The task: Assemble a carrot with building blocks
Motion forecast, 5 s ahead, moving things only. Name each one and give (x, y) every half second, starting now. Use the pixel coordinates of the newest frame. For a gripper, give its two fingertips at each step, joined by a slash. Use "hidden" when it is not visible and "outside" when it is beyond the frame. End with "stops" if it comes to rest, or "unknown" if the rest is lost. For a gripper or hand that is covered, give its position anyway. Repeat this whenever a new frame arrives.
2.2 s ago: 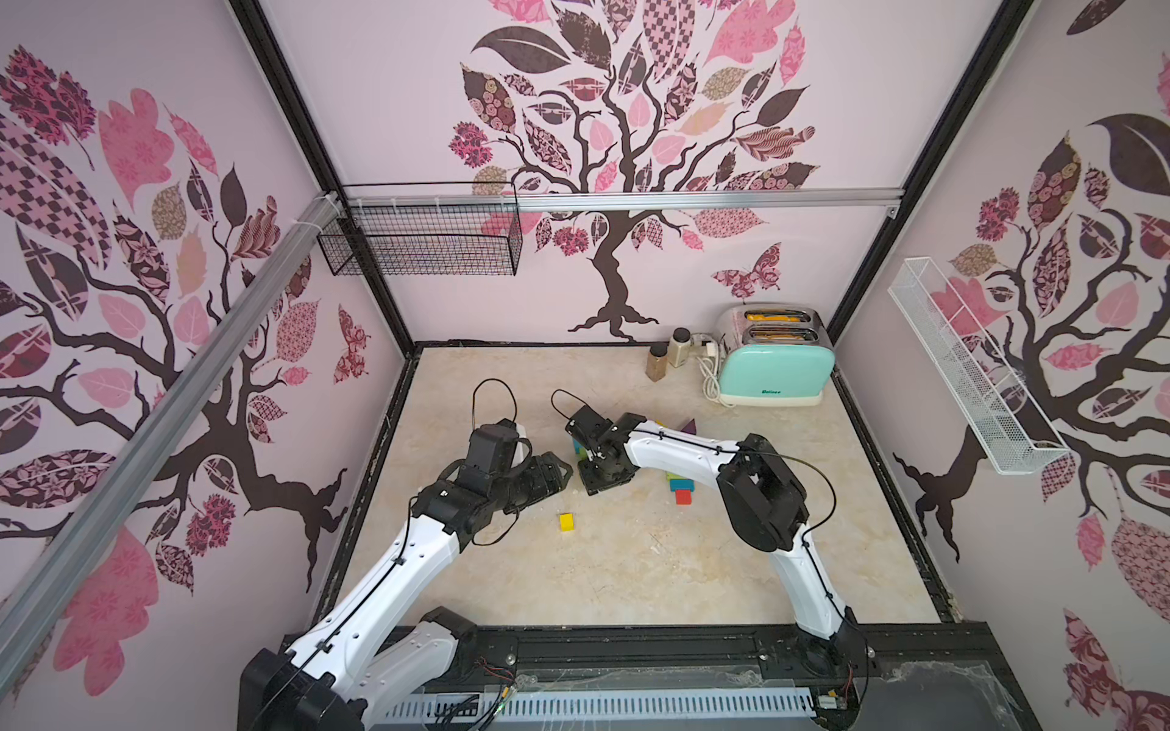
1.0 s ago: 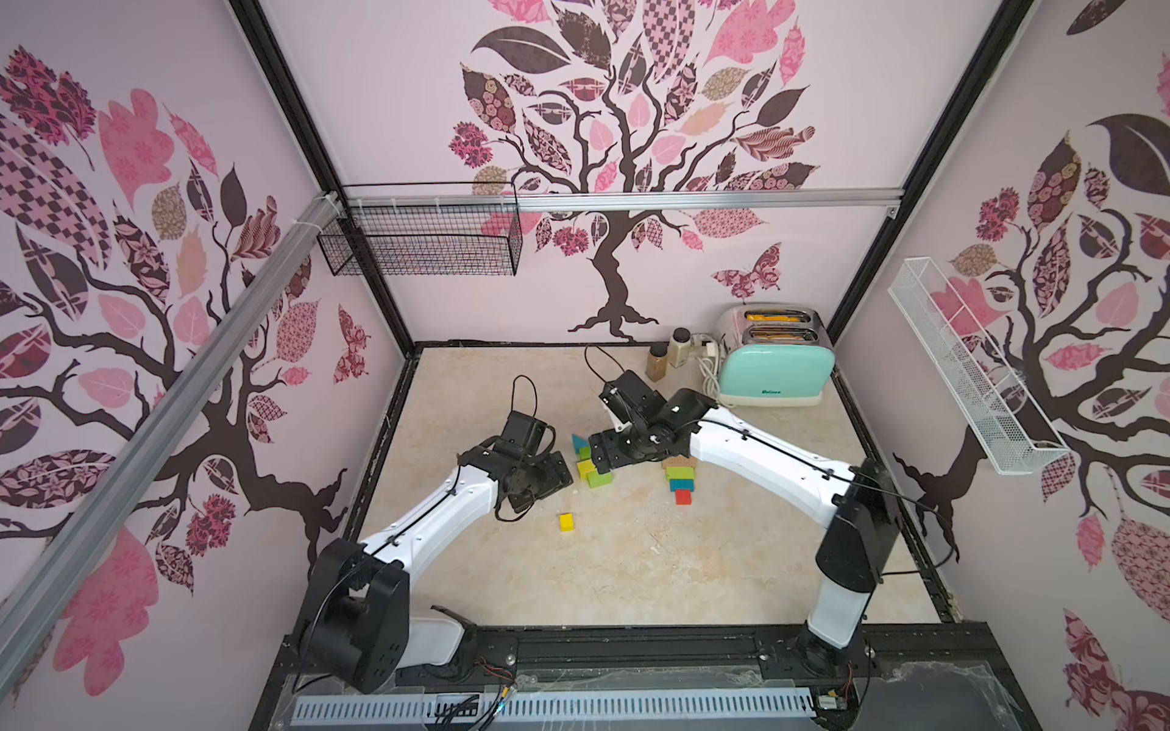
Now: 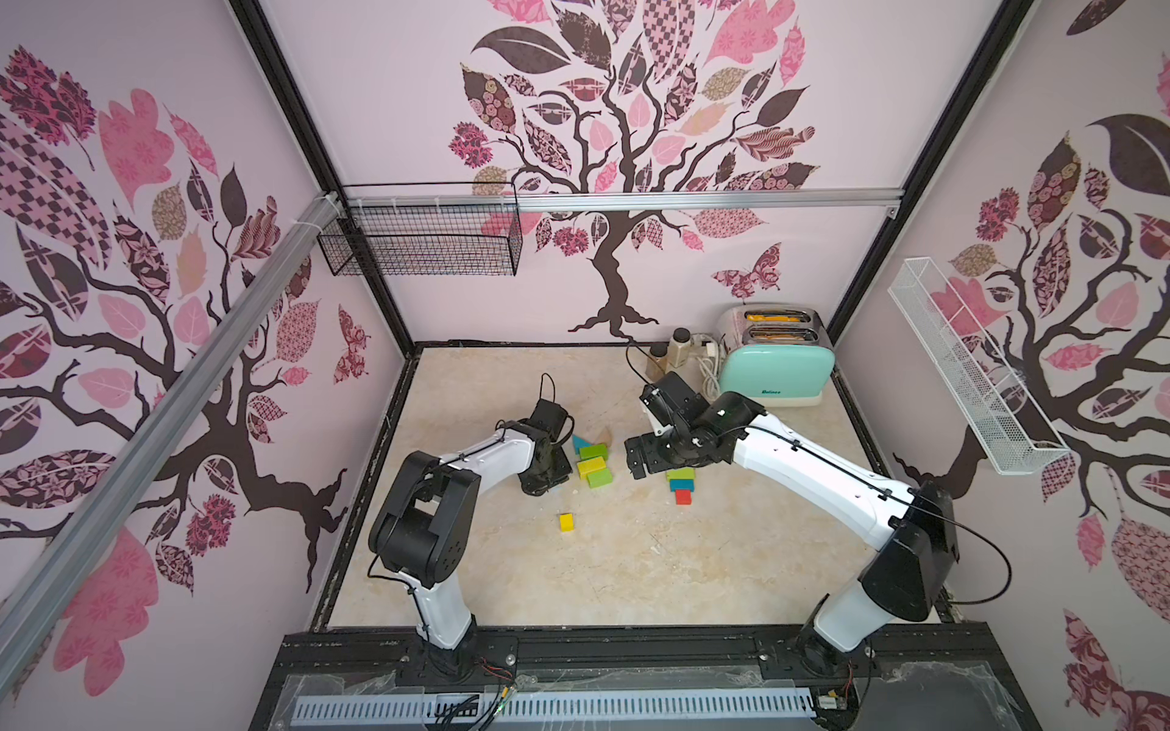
robot's left gripper: (548, 485)/(560, 479) (585, 473)/(598, 469) (595, 495)/(608, 491) (596, 493)/(609, 489) (588, 493)/(614, 486) (572, 484)/(604, 473) (553, 525)/(581, 517) (564, 527)/(576, 524) (588, 514)/(599, 512) (599, 504)/(611, 502) (599, 500)/(610, 499)
robot's right gripper: (629, 464)/(673, 453) (630, 468)/(674, 458) (643, 472)/(688, 463) stops

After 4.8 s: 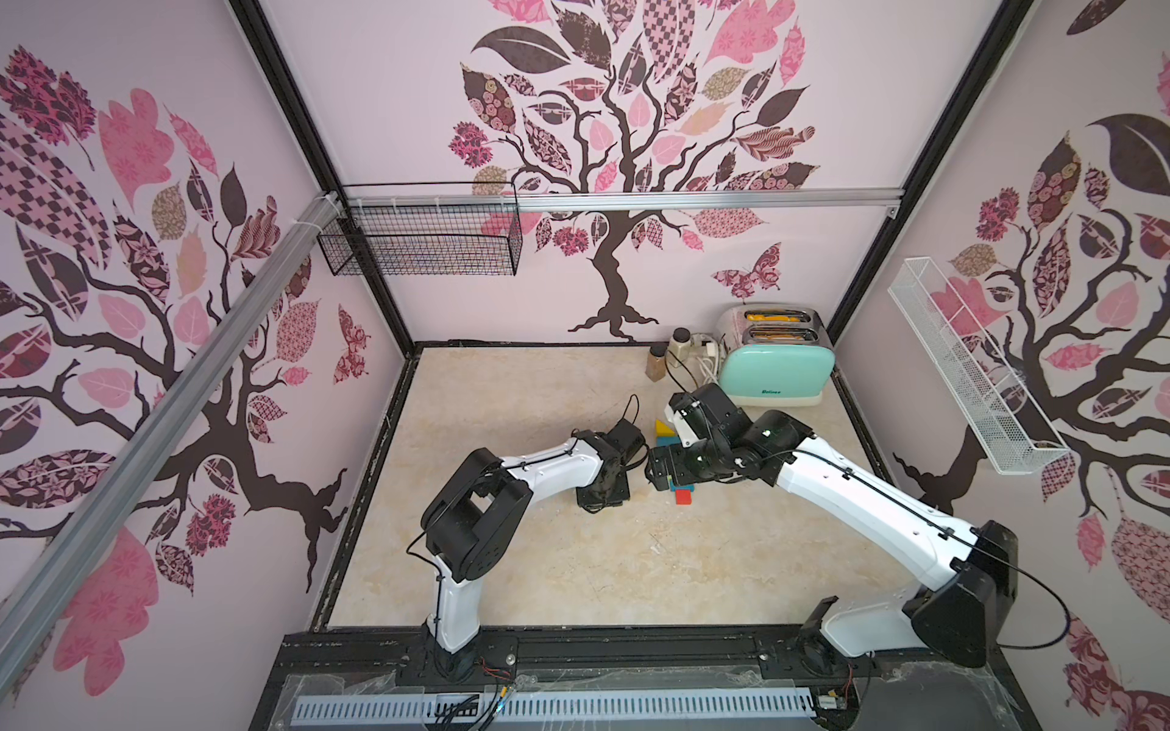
robot's left gripper: (599, 502)/(610, 500) (593, 499)/(611, 496) (579, 495)/(612, 489) (561, 465)/(573, 460) (565, 477)/(575, 472) (562, 471)/(573, 467) (557, 467)/(570, 462) (561, 467)/(575, 461) (563, 465)/(578, 460) (561, 467)/(578, 460) (546, 463)/(567, 454)
robot's right gripper: (646, 474)/(690, 466) (645, 474)/(689, 467) (644, 467)/(688, 459) (630, 446)/(662, 442) (620, 447)/(646, 445) (616, 451)/(644, 450) stops

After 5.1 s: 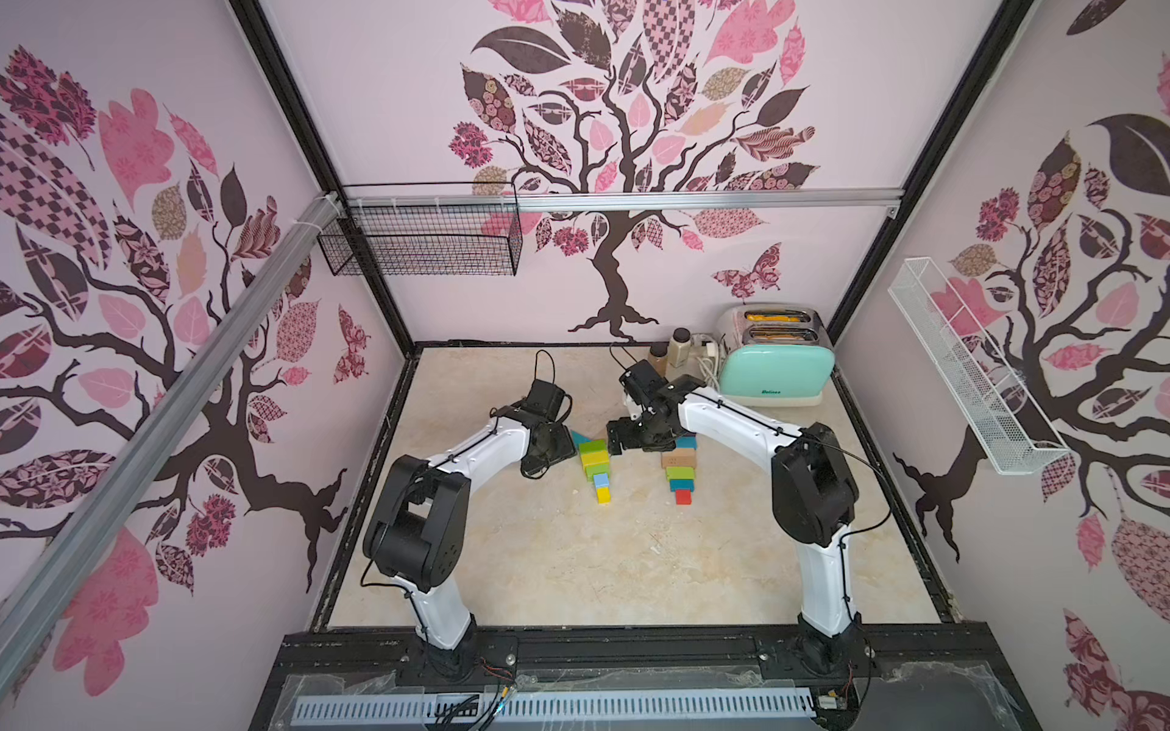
robot's left gripper: (544, 462)/(569, 450) (535, 459)/(571, 443) (525, 477)/(565, 457) (524, 482)/(564, 461) (525, 482)/(565, 461) (525, 483)/(565, 461) (526, 483)/(565, 461) (523, 483)/(563, 462) (519, 463)/(561, 445) (504, 445)/(549, 431) (471, 438)/(516, 425)
robot's right gripper: (610, 449)/(647, 447) (619, 441)/(660, 437) (619, 502)/(659, 491) (608, 503)/(649, 494) (608, 503)/(648, 494) (607, 502)/(647, 493) (606, 501)/(646, 492) (606, 503)/(647, 493) (608, 480)/(650, 469) (647, 437)/(692, 432) (741, 408)/(789, 417)

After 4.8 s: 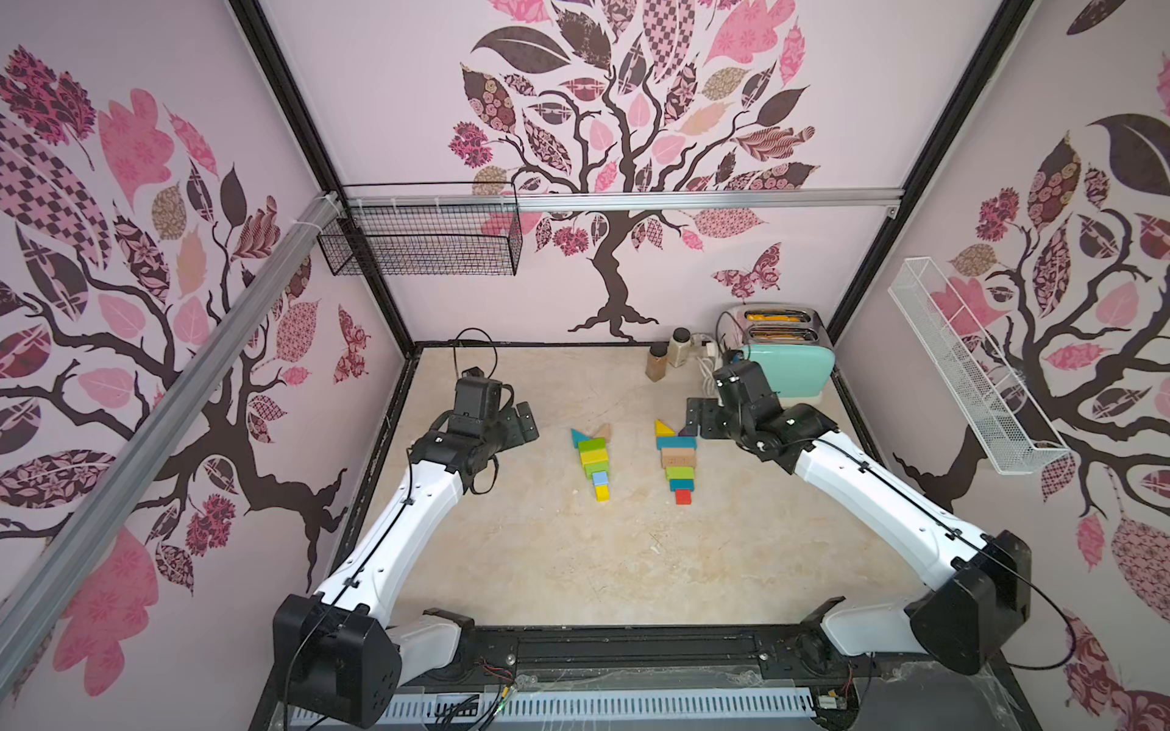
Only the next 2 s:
robot's left gripper: (485, 432)/(530, 417) (447, 445)/(491, 432) (427, 446)/(471, 432) (440, 450)/(482, 439) (443, 445)/(486, 436)
robot's right gripper: (689, 411)/(737, 412) (778, 450)/(824, 466) (765, 429)/(809, 441) stops

